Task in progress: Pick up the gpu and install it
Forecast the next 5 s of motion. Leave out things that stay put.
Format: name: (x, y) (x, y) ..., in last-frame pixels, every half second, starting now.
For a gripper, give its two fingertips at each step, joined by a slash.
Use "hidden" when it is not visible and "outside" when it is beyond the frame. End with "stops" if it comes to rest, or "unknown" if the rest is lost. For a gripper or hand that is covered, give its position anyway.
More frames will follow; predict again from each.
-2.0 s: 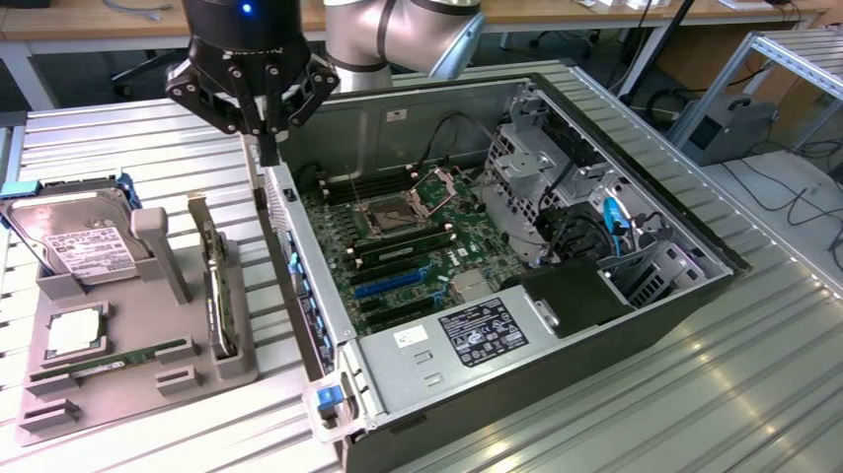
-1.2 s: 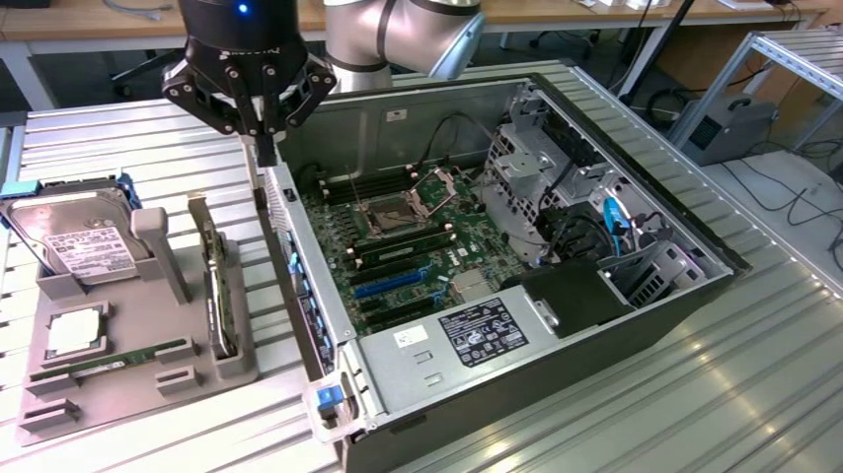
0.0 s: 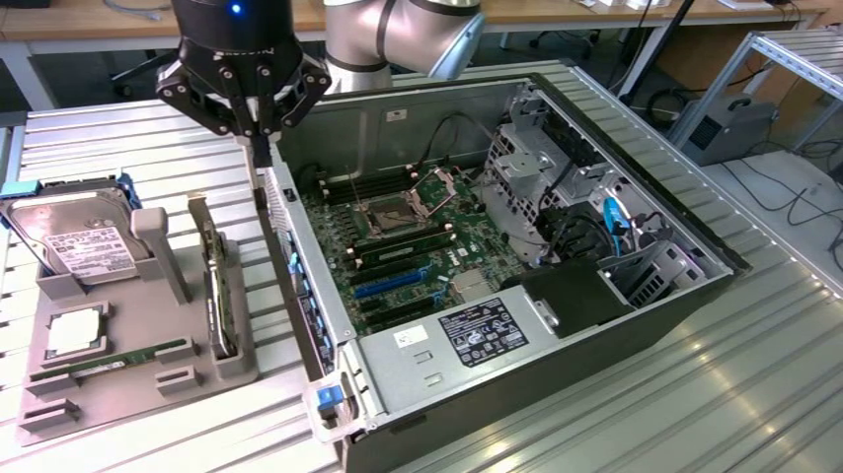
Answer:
gripper: (350, 149)/(349, 149) (347, 149)/(347, 149) (344, 149)/(344, 149) (341, 150)/(341, 150) (339, 150)/(338, 150) (337, 150)/(336, 150) (335, 150)/(334, 150) stops

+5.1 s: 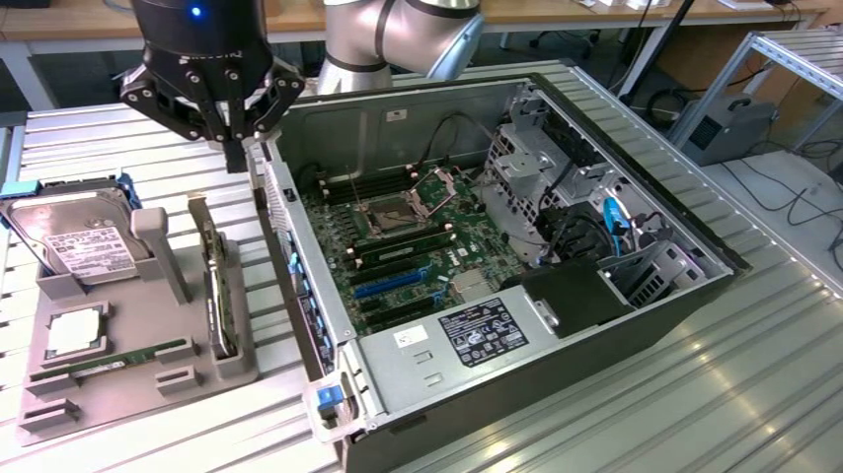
gripper: (328, 151)/(327, 151) (326, 151)/(326, 151) (324, 152)/(323, 152) (321, 152)/(320, 152) (317, 152)/(317, 152) (315, 153)/(314, 153) (312, 153)/(312, 153) (310, 153)/(310, 153) stops

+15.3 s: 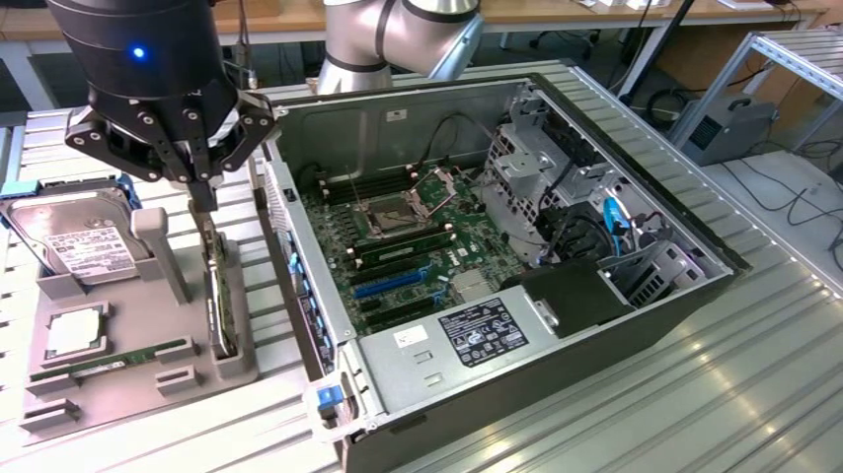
gripper: (299, 181)/(298, 181) (299, 183)/(299, 183) (299, 185)/(299, 185) (298, 187)/(297, 187) (295, 188)/(294, 188) (293, 190)/(292, 190) (291, 191)/(290, 191) (289, 192)/(288, 192) stops

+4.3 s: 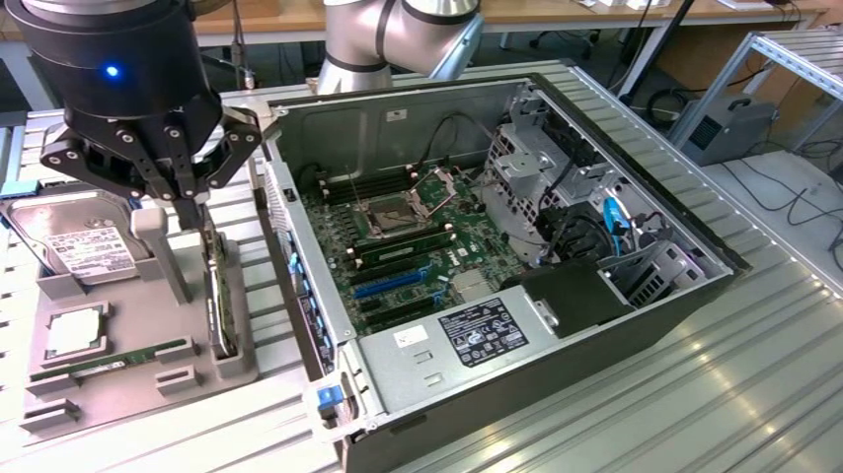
gripper: (287, 194)/(286, 194) (286, 196)/(286, 196) (286, 196)/(286, 196) (286, 196)/(286, 196) (286, 196)/(286, 196) (294, 196)/(278, 197) (305, 194)/(266, 197) stops

